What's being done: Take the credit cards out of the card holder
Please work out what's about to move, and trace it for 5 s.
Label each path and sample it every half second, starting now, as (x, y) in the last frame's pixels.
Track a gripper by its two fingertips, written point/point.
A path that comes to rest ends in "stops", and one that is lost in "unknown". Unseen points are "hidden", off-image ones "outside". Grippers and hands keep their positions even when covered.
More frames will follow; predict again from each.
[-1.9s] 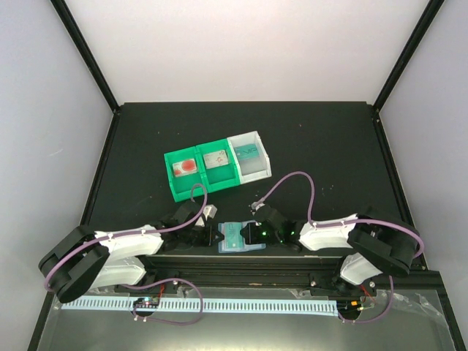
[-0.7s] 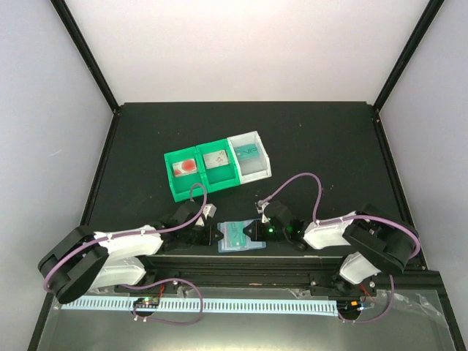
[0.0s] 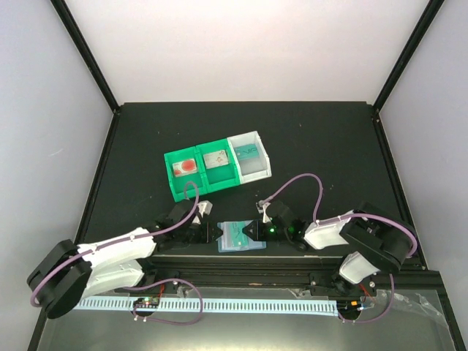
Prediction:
teal VIP card: (238, 234) (239, 234) (240, 234) (248, 230) (252, 224) (247, 217) (243, 216) (241, 224) (238, 238) (236, 247) (236, 248)
left gripper: (223, 232)/(223, 234) (229, 230)/(229, 232) (230, 233)/(230, 235) (232, 231)/(232, 233) (237, 225)/(237, 228) (239, 221)/(238, 224) (238, 219)/(238, 222) (235, 228)/(235, 230) (232, 240)/(232, 242) (229, 248)/(229, 251) (229, 249)/(229, 252)
right gripper: (242, 230)/(242, 232) (242, 230)/(242, 232) (244, 229)/(244, 231) (253, 225)/(253, 227) (257, 219)/(257, 221) (254, 213)/(254, 215) (250, 211)/(250, 214) (254, 209)/(252, 213) (256, 213)/(253, 220) (250, 225)/(248, 234) (245, 233)/(244, 239)

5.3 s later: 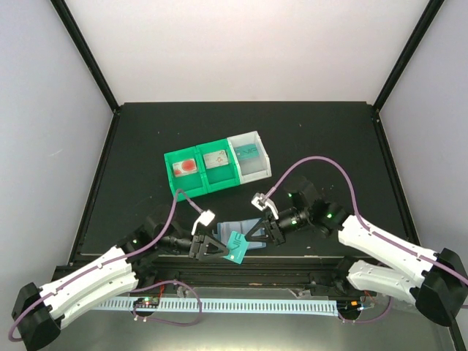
teal VIP card: (236, 248) (244, 218) (258, 167) (247, 149) stops
left gripper: (229, 249)/(228, 253) (226, 233)/(226, 236) (219, 227)/(219, 232) (219, 231)/(218, 235) (217, 232)/(216, 236) (216, 233)/(215, 236) (215, 231)/(215, 235) (219, 229)/(219, 233) (222, 226)/(222, 229) stops
right gripper: (245, 235)/(245, 239) (253, 212)/(254, 214) (264, 166)/(265, 168) (251, 150)/(251, 152) (243, 149)/(243, 152) (244, 144)/(244, 149) (248, 145)/(248, 151) (256, 165)/(256, 171) (251, 197)/(251, 202) (234, 219)/(234, 223) (234, 224)/(234, 228)

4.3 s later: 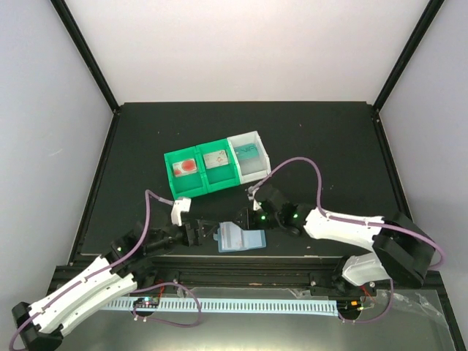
left gripper: (219, 224)/(219, 227) (219, 224)/(219, 228) (219, 225)/(219, 228) (221, 227)/(221, 230) (224, 225)/(224, 227) (228, 226)/(228, 228) (231, 223)/(231, 226) (234, 223)/(234, 226) stops
right gripper: (234, 217)/(234, 222) (234, 222)/(234, 226) (233, 227)/(234, 231) (237, 230)/(237, 234) stops

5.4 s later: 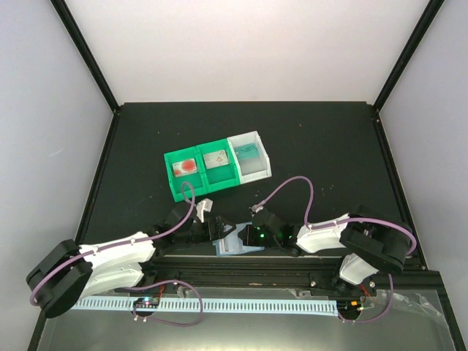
left gripper: (236, 225)/(236, 227) (238, 225)/(238, 227) (240, 224)/(240, 227) (242, 224)/(242, 227) (244, 224)/(244, 227) (251, 225)/(251, 227) (259, 227)/(259, 229) (262, 231)/(262, 233) (251, 234)/(251, 237) (243, 234)/(243, 237) (241, 234)/(241, 236)
right gripper: (238, 233)/(238, 235) (237, 233)/(237, 235) (237, 232)/(237, 234) (240, 230)/(241, 233) (251, 230)/(251, 233) (258, 235)/(258, 238) (261, 234)/(261, 237) (267, 233)/(267, 236) (260, 235)/(260, 239) (257, 238)/(257, 241) (256, 239)/(256, 242)

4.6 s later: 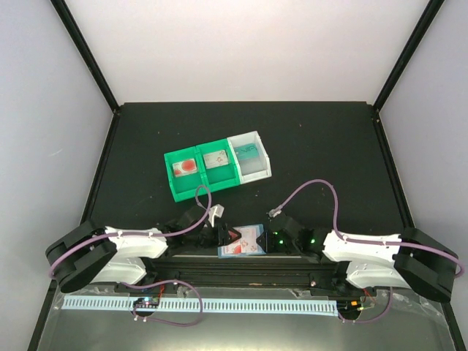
blue card holder: (241, 241) (240, 241) (238, 240) (237, 239) (236, 237) (235, 233) (232, 230) stops
white floral card: (248, 240) (247, 239) (246, 239) (244, 238) (240, 235) (235, 231) (231, 226) (228, 222) (228, 217) (231, 222) (234, 235)
left gripper: (241, 234)/(241, 237) (241, 234)/(241, 236) (241, 233)/(241, 235) (239, 233)/(239, 235) (235, 230)/(235, 232) (230, 226)/(230, 228) (226, 222)/(226, 224) (222, 218)/(222, 220) (221, 214)/(221, 216) (221, 215)/(222, 219) (219, 220)/(220, 226)
right gripper: (256, 239)/(256, 242) (256, 240)/(256, 242) (257, 240)/(257, 243) (258, 240)/(258, 243) (257, 238)/(257, 241) (249, 234)/(249, 236) (249, 231)/(249, 234) (251, 227)/(251, 231) (241, 223)/(241, 226) (234, 230)/(234, 233) (240, 241)/(240, 243)

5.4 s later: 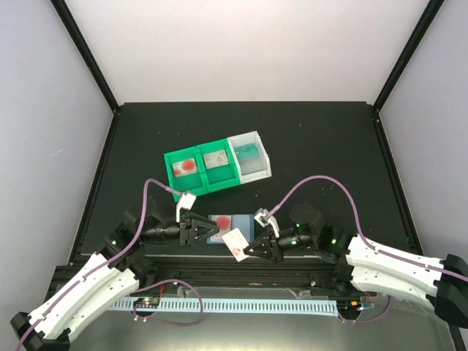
white floral card: (237, 245) (234, 254) (231, 253) (228, 241) (221, 210) (212, 184) (206, 161) (214, 158) stops
left gripper: (217, 223)/(219, 231) (222, 239)/(221, 246) (221, 243)/(221, 248) (219, 234)/(218, 237) (212, 208)/(212, 210) (207, 183)/(208, 185) (205, 161)/(206, 163) (213, 157)/(214, 160) (215, 156)/(216, 160) (216, 154)/(217, 159) (217, 152)/(218, 158)
right gripper: (244, 249)/(244, 252) (241, 258)/(242, 260) (238, 256)/(239, 259) (243, 244)/(241, 253) (253, 227)/(245, 243) (254, 226)/(246, 240) (256, 225)/(247, 237) (260, 222)/(249, 233) (263, 220)/(251, 230) stops

